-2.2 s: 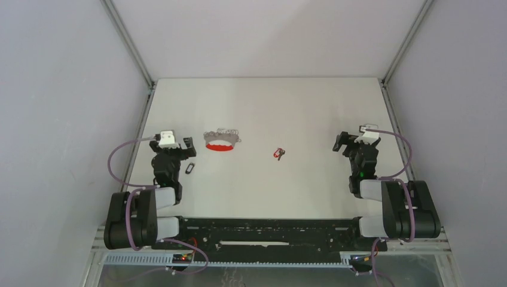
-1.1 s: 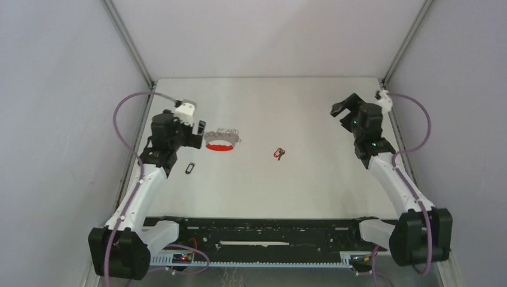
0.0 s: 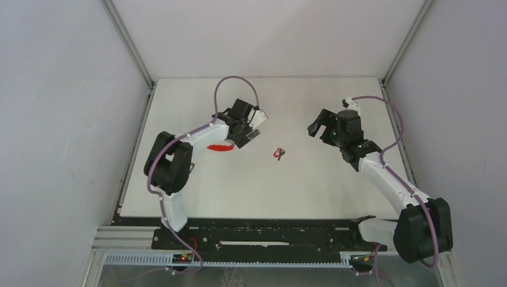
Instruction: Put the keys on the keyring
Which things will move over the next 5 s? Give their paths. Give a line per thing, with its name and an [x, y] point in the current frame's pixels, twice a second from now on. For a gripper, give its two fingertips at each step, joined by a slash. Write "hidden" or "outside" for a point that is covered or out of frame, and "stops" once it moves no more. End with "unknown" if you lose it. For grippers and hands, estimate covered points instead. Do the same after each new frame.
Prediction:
metal keyring holder with red handle: [222, 140] [221, 140] [220, 142] [233, 147] [260, 158] [295, 216] stops
robot's left gripper: [232, 129]/[242, 142] [236, 135]/[241, 143] [239, 140]/[239, 140] [242, 135]/[242, 135] [244, 143]/[244, 143] [244, 160]/[244, 160] [231, 145]/[236, 161] [228, 145]/[233, 162] [227, 145]/[233, 161] [224, 143]/[231, 160] [222, 142]/[230, 159]
robot's right gripper: [311, 128]/[329, 135] [311, 124]/[329, 131] [313, 124]/[328, 130] [308, 125]/[317, 127] [274, 146]/[280, 139] [266, 156]/[273, 141] [265, 210]/[278, 198] [269, 214]/[279, 207] [268, 212]/[276, 206] [271, 209]/[273, 208] [270, 195]/[270, 195]

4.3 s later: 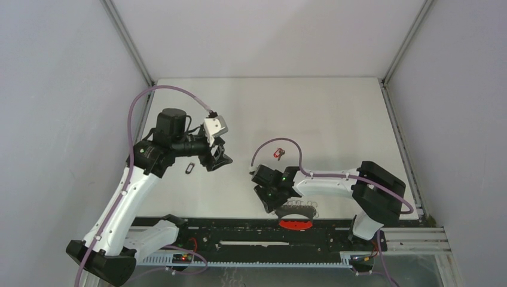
metal keyring holder with red handle: [295, 216] [295, 216] [295, 216] [295, 216] [282, 212] [253, 203] [246, 203] [254, 208] [240, 212] [236, 213] [243, 207]
robot's left gripper: [225, 144]/[232, 160] [222, 142]/[230, 159] [221, 142]/[229, 159] [219, 140]/[228, 160] [218, 140]/[228, 160] [219, 150]/[226, 172] [233, 176]/[233, 200] [242, 186]/[241, 202] [243, 198]/[241, 205] [242, 203]/[242, 203] [242, 202]/[242, 202]
robot's right gripper: [268, 210]/[274, 206] [272, 206]/[272, 206] [265, 208]/[272, 204] [271, 215]/[278, 211] [274, 212]/[274, 212] [259, 198]/[259, 198] [247, 198]/[247, 198] [244, 199]/[244, 199] [243, 200]/[243, 200] [242, 201]/[242, 201] [242, 198]/[244, 195]

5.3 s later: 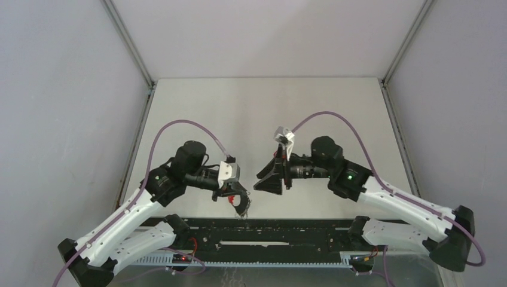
metal keyring holder with red handle: [240, 203] [251, 177] [264, 181] [261, 189] [260, 190] [259, 191] [258, 193] [252, 193] [246, 194] [250, 191] [256, 188]
robot's left gripper: [247, 193]/[247, 193] [253, 170]/[253, 170] [256, 170]/[256, 170] [256, 171]/[256, 171] [251, 167]/[250, 184] [251, 174]/[250, 183] [251, 178]/[249, 185] [250, 181]/[250, 181] stops
robot's right gripper: [254, 187]/[257, 176] [261, 182]/[261, 170] [259, 178]/[259, 168] [257, 171]/[257, 171] [260, 171]/[260, 171] [260, 177]/[260, 177] [255, 178]/[255, 178] [255, 179]/[255, 179] [259, 172]/[259, 159] [255, 177]/[255, 169] [250, 180]/[250, 174]

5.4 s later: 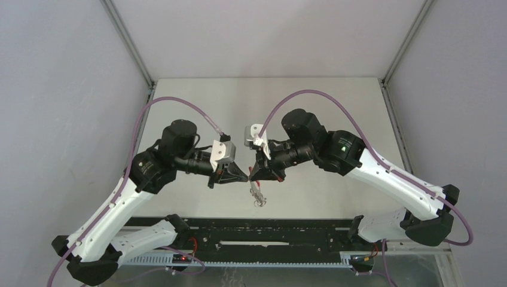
metal keyring holder with red handle: [257, 188] [254, 188] [244, 191] [247, 191] [244, 191] [238, 197] [237, 199] [236, 200] [238, 198] [246, 191] [249, 188]
robot's left gripper: [248, 180]/[248, 180] [244, 174]/[243, 186] [248, 172]/[248, 181] [249, 174]/[248, 180] [246, 175]/[246, 175] [246, 185]/[246, 185] [245, 189]/[245, 189] [245, 189]/[245, 189] [245, 183]/[244, 193] [233, 171]/[233, 187] [242, 178]/[241, 194]
robot's right gripper: [249, 178]/[249, 178] [255, 174]/[255, 174] [252, 173]/[252, 173] [249, 171]/[249, 171] [247, 170]/[247, 170] [252, 175]/[250, 163] [248, 181]/[247, 175] [246, 187]/[244, 179] [244, 183]/[244, 183] [249, 176]/[249, 176] [246, 173]/[246, 173]

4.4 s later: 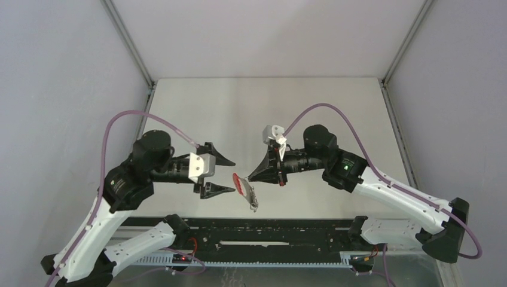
metal keyring holder with red handle: [246, 191] [249, 188] [252, 186] [250, 188] [234, 190] [242, 189] [240, 184] [245, 181] [244, 191] [248, 198] [247, 202]
robot's left gripper: [236, 167]/[236, 188] [240, 181]/[240, 191] [243, 179]/[241, 198] [243, 183]/[242, 190] [241, 184]/[240, 193] [240, 168]/[240, 192] [242, 163]/[246, 187] [230, 165]/[233, 189] [237, 174]/[237, 187] [238, 186]/[237, 191] [238, 191]/[238, 191]
robot's right gripper: [248, 178]/[248, 178] [246, 173]/[246, 173] [243, 174]/[243, 174] [238, 177]/[238, 177] [240, 177]/[240, 177] [243, 168]/[243, 168] [237, 160]/[237, 160] [240, 164]/[240, 164] [238, 180]/[238, 180] [239, 187]/[239, 187] [238, 189]/[238, 189]

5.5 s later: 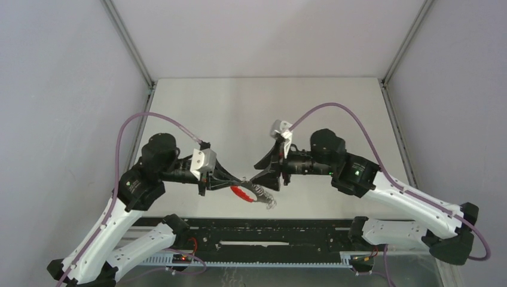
metal keyring holder with red handle: [253, 193] [250, 197] [247, 195] [246, 196] [247, 197] [247, 195] [246, 195] [244, 198] [243, 199] [242, 204] [241, 215]
robot's left gripper: [241, 183]/[241, 183] [243, 182]/[243, 182] [244, 180]/[244, 180] [244, 176]/[244, 176] [244, 174]/[244, 178] [241, 171]/[240, 183] [240, 181]/[239, 189] [240, 185]/[240, 188] [239, 190]/[237, 198] [240, 191]/[239, 192] [240, 189]/[239, 192]
robot's right gripper: [250, 180]/[254, 167] [261, 162]/[260, 153] [252, 181]/[250, 171] [245, 179]/[245, 171] [247, 174]/[247, 174] [246, 182]/[246, 182] [247, 186]/[247, 186] [245, 187]/[245, 187] [244, 189]/[244, 189] [242, 189]/[242, 189] [241, 192]/[241, 192]

